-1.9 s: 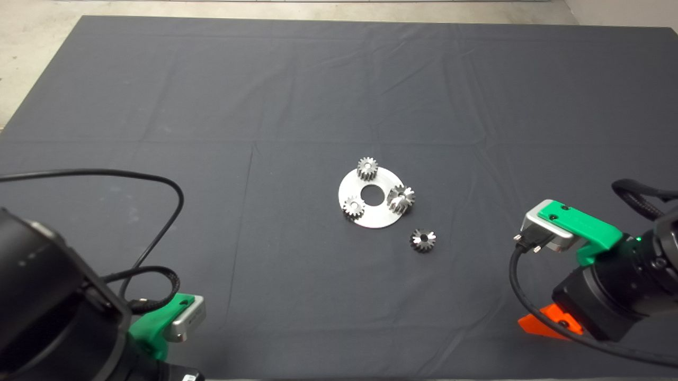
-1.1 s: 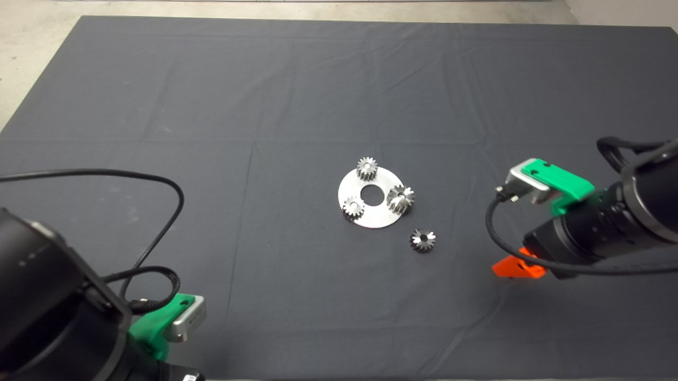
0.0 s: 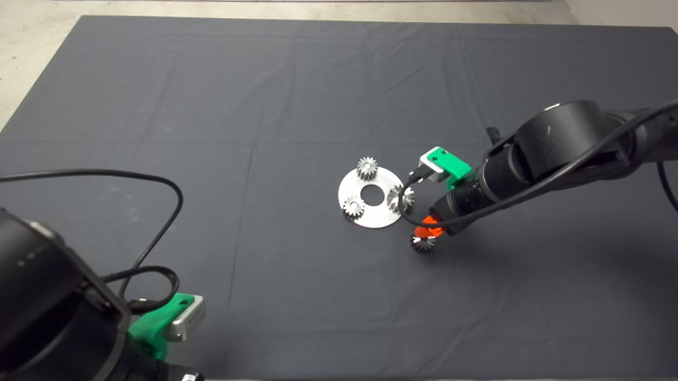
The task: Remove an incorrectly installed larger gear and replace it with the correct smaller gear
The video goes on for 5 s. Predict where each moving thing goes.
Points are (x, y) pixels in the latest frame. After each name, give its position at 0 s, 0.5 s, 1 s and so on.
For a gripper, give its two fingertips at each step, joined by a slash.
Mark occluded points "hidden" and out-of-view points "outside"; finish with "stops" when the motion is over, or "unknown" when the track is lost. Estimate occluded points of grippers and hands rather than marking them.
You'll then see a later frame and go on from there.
robot's right gripper: (421, 233)/(457, 207) (402, 220)/(437, 194) (393, 213)/(428, 186) (390, 214)/(425, 189) (393, 214)/(425, 191) (393, 209)/(423, 188) (391, 206)/(418, 188) (391, 205)/(414, 191) (390, 205)/(409, 192) stops

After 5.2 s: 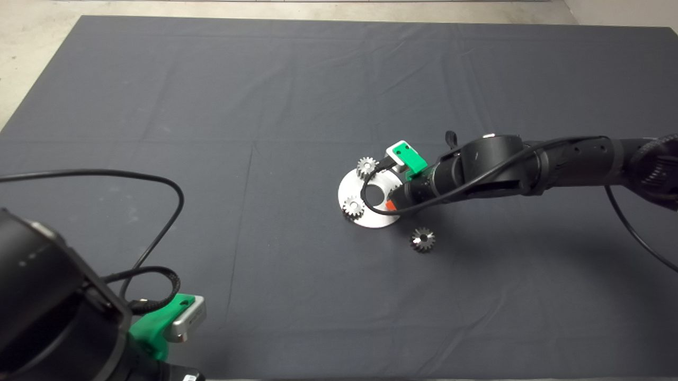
larger silver gear: (400, 199) (400, 199) (400, 192) (408, 182) (433, 182) (461, 185) (485, 189) (477, 198) (471, 202) stops
robot's right gripper: (390, 204)/(406, 193) (390, 204)/(406, 194) (391, 197)/(408, 187) (394, 185)/(412, 174) (452, 178)/(472, 170) (480, 183)/(501, 176) (475, 192)/(496, 187) (467, 201)/(487, 197) (461, 202)/(482, 197) stops

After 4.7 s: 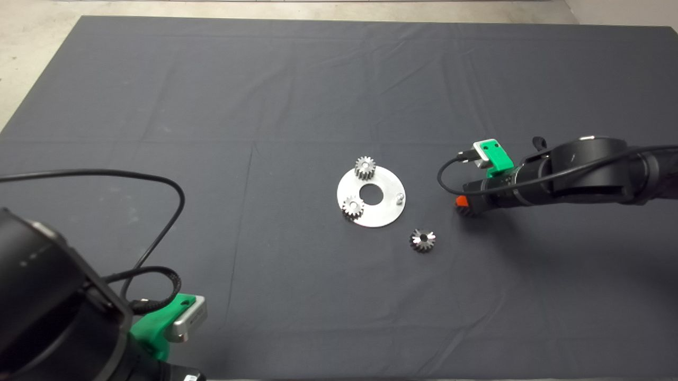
robot's right gripper: (461, 201)/(483, 197) (461, 201)/(485, 195) (445, 208)/(472, 195) (413, 242)/(442, 222) (416, 258)/(446, 238) (411, 250)/(441, 231) (408, 249)/(438, 231) (408, 239)/(439, 223) (410, 244)/(437, 230) (410, 245)/(436, 232) (413, 245)/(435, 235)

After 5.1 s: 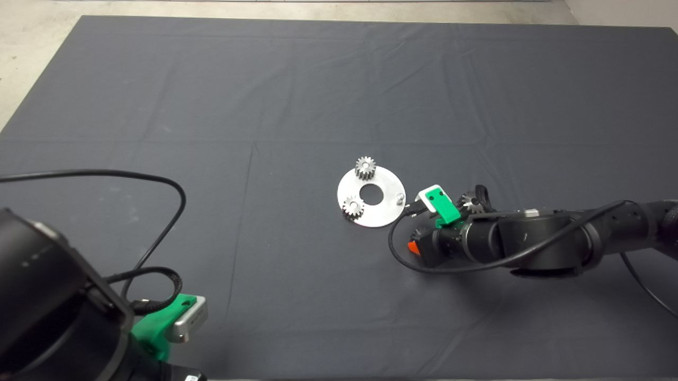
smaller silver gear: (423, 240) (422, 239) (422, 237) (423, 228) (424, 219) (416, 212) (406, 205) (408, 198) (409, 195) (409, 193) (410, 188)
robot's right gripper: (413, 245)/(435, 235) (412, 241)/(430, 233) (413, 239)/(428, 231) (413, 241)/(428, 233) (413, 234)/(428, 224) (414, 213)/(430, 205) (398, 206)/(414, 198) (402, 196)/(418, 190) (402, 195)/(417, 188) stops

